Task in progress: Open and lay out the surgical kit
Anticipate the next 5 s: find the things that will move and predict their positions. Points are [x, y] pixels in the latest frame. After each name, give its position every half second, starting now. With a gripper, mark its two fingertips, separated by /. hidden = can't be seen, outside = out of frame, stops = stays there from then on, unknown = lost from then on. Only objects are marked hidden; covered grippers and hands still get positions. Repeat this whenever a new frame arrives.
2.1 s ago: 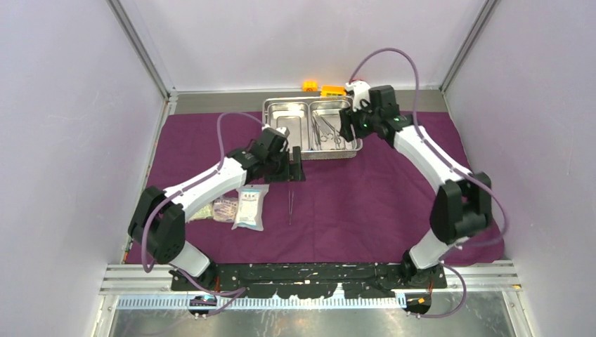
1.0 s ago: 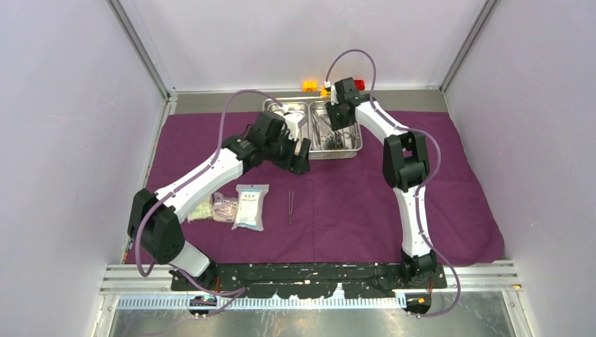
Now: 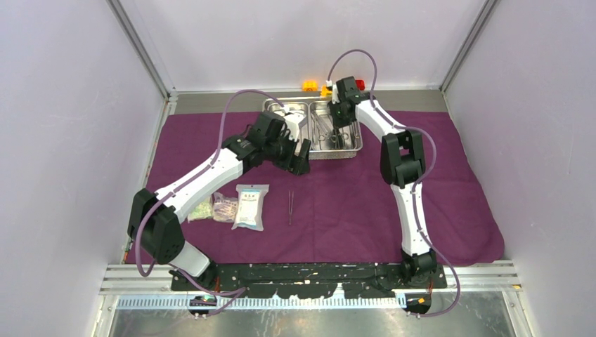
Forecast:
robot's right gripper: [335, 128]/[336, 127] [335, 123]/[335, 123] [335, 123]/[335, 123] [336, 103]/[336, 103] [332, 104]/[337, 103] [331, 120]/[336, 118] [323, 122]/[329, 120] [314, 116]/[320, 115] [314, 122]/[319, 120] stops

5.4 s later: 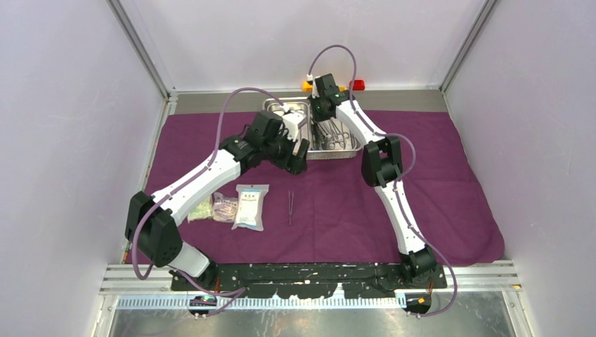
steel tweezers: [316, 133] [318, 125] [320, 118] [318, 118] [313, 125] [309, 127] [307, 128] [308, 130] [309, 131] [308, 142] [309, 170]
robot's left gripper: [288, 157]/[306, 167] [288, 157]/[306, 167] [288, 155]/[305, 166] [288, 135]/[305, 144] [301, 139]/[313, 142] [303, 142]/[311, 145] [310, 135]/[314, 136] [309, 131]/[311, 131] [310, 131]/[310, 131] [309, 135]/[309, 135] [316, 178]/[317, 178]
robot's right gripper: [313, 121]/[314, 121] [314, 113]/[314, 113] [315, 103]/[315, 103] [316, 99]/[316, 99] [309, 111]/[309, 111] [305, 114]/[305, 114] [303, 113]/[303, 113] [303, 113]/[303, 113] [304, 113]/[304, 113] [310, 114]/[312, 114] [353, 110]/[365, 107]

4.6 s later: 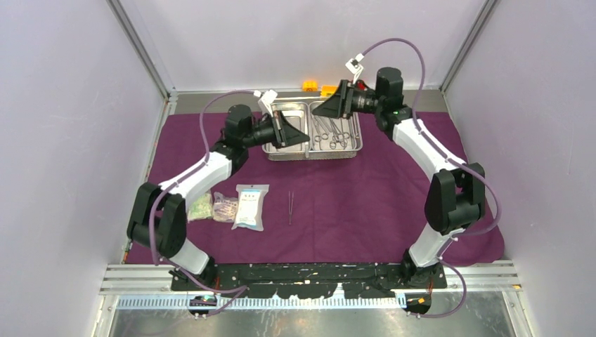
steel tweezers: [308, 144] [309, 175] [312, 198] [315, 206] stops
robot's left gripper: [309, 138]/[310, 138] [316, 184]/[317, 184] [311, 200]/[311, 200] [315, 206]/[316, 206] stops
robot's right gripper: [314, 112]/[319, 111] [359, 112]/[371, 110] [373, 142]/[388, 139] [374, 151]/[388, 148] stops

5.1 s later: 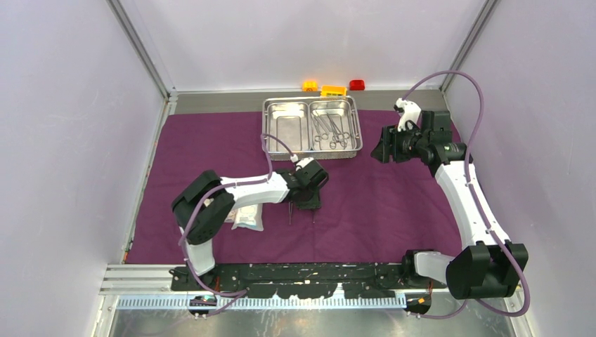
robot's left gripper: [311, 207]/[318, 206] [306, 193]/[319, 192] [287, 154]/[303, 157] [283, 142]/[300, 149] [285, 143]/[301, 151] [287, 144]/[303, 152] [284, 141]/[301, 149] [283, 139]/[299, 147] [283, 140]/[299, 147] [283, 139]/[299, 147] [277, 137]/[298, 146]
robot's right gripper: [373, 154]/[387, 151] [366, 148]/[379, 143] [333, 125]/[345, 119] [329, 120]/[338, 116] [327, 120]/[335, 117] [330, 121]/[334, 119] [333, 116]/[335, 115] [333, 113]/[337, 112] [333, 111]/[337, 110] stops

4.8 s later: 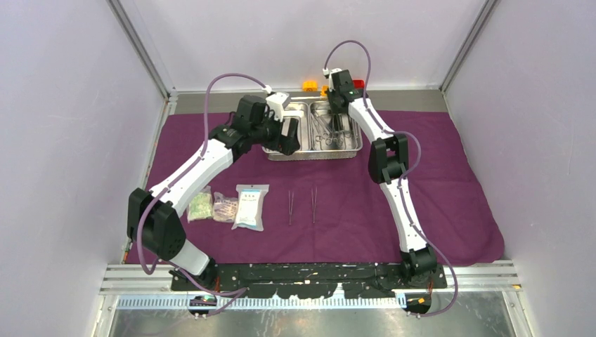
robot's left gripper: [278, 137]/[299, 146] [278, 138]/[298, 145] [281, 139]/[299, 145] [286, 134]/[304, 140] [289, 132]/[307, 138] [290, 135]/[307, 141] [290, 136]/[307, 141] [290, 139]/[307, 144] [290, 139]/[307, 144] [290, 139]/[307, 144] [295, 136]/[311, 141]
robot's right gripper: [336, 110]/[337, 110] [338, 100]/[338, 100] [339, 95]/[339, 95] [338, 94]/[338, 94] [334, 99]/[341, 97] [333, 113]/[339, 111] [335, 112]/[338, 111] [335, 112]/[339, 112] [337, 112]/[338, 112] [338, 110]/[338, 110] [337, 99]/[338, 99]

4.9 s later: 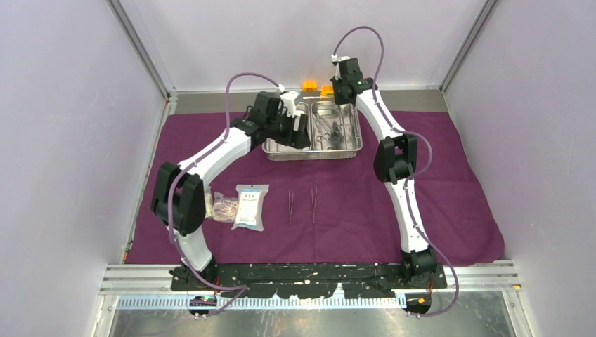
robot's left gripper: [293, 138]/[309, 143] [306, 132]/[321, 135] [322, 120]/[334, 123] [330, 116]/[338, 119] [324, 122]/[334, 126] [314, 111]/[326, 120] [309, 127]/[322, 135] stops
robot's right gripper: [337, 101]/[338, 101] [335, 97]/[336, 97] [333, 95]/[334, 95] [332, 98]/[332, 98] [336, 102]/[342, 102] [335, 107]/[347, 107] [331, 122]/[344, 122] [330, 126]/[343, 125] [330, 121]/[343, 120] [330, 115]/[342, 115] [333, 111]/[340, 111]

